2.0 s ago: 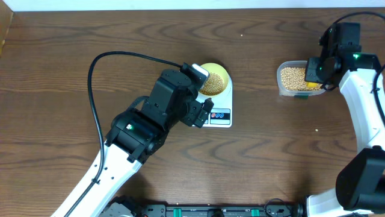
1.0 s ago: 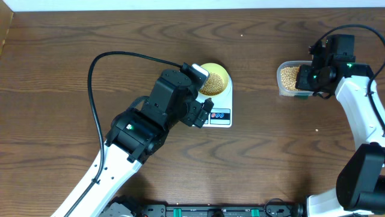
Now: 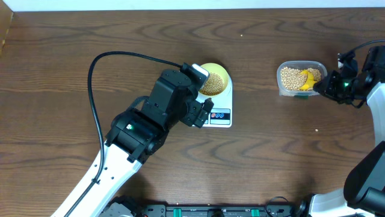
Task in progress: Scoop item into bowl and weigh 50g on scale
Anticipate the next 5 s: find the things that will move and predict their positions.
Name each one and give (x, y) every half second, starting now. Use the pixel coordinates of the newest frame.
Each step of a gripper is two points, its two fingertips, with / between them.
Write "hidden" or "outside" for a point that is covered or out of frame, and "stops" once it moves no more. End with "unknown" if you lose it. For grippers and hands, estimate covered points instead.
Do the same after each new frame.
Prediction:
yellow measuring scoop: (310, 81) (307, 76) (315, 72) (309, 61) (302, 51) (275, 47) (249, 51) (234, 56) (226, 59) (223, 60) (222, 60)
robot's right gripper: (316, 87)/(316, 87) (311, 80)/(311, 80) (325, 79)/(325, 79) (327, 69)/(327, 69) (317, 60)/(317, 60) (289, 55)/(289, 55) (263, 58)/(263, 58) (248, 62)/(248, 62) (241, 64)/(241, 64) (237, 66)/(237, 66) (237, 66)/(237, 66)

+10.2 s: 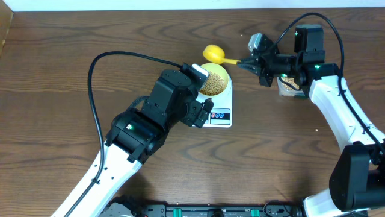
yellow measuring scoop: (223, 57) (242, 30) (272, 23) (291, 34) (309, 48) (319, 62) (313, 75) (311, 81) (311, 81) (312, 82) (313, 84)
robot's right gripper: (238, 62)/(238, 62) (253, 39)/(253, 39) (279, 32)/(279, 32) (292, 40)/(292, 40) (314, 55)/(314, 55) (320, 67)/(320, 67) (316, 76)/(316, 76) (308, 75)/(317, 85) (302, 65)/(327, 81) (300, 81)/(332, 80) (306, 95)/(338, 89)

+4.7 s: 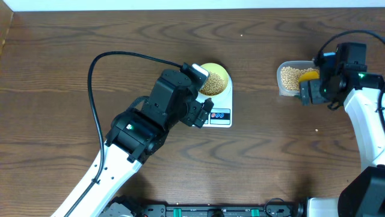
robot's right gripper: (303, 94)/(336, 90) (307, 84)/(340, 81) (300, 70)/(331, 75) stops

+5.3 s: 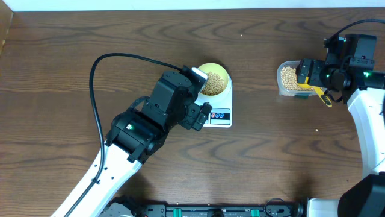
robot's left gripper: (179, 86)/(207, 104) (178, 87)/(207, 106) (178, 87)/(207, 106) (178, 87)/(206, 106) (173, 95)/(201, 113) (157, 104)/(187, 117) (137, 108)/(168, 114) (121, 112)/(153, 115) (118, 116)/(149, 118) (122, 121)/(152, 123) (121, 122)/(151, 123)

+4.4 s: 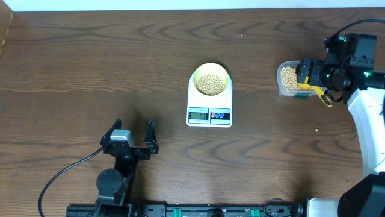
robot's right gripper: (298, 69)/(329, 74) (298, 69)/(329, 73) (298, 69)/(329, 73) (298, 69)/(329, 73) (298, 69)/(329, 73) (298, 70)/(329, 74) (311, 58)/(347, 61) (300, 71)/(338, 68) (294, 99)/(330, 96) (293, 112)/(328, 109) (288, 120)/(320, 119)

